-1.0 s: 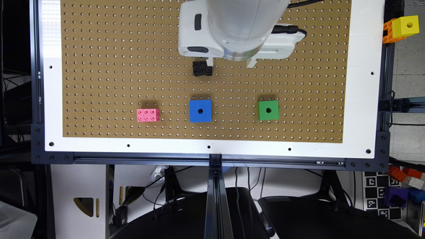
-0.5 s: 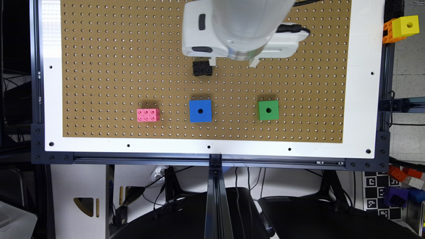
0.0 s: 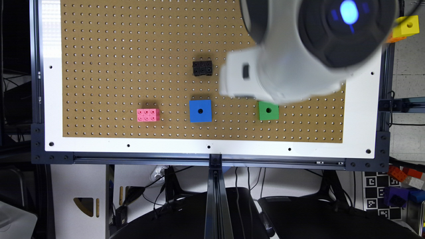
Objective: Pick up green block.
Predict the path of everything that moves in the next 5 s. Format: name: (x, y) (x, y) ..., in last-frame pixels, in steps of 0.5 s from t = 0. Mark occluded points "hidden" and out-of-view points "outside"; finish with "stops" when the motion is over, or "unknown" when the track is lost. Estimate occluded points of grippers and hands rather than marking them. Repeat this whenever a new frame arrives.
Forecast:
gripper: (262, 94) (277, 117) (283, 116) (280, 115) (273, 115) (269, 115) (268, 115) (272, 115) (271, 115) (273, 116) (279, 116)

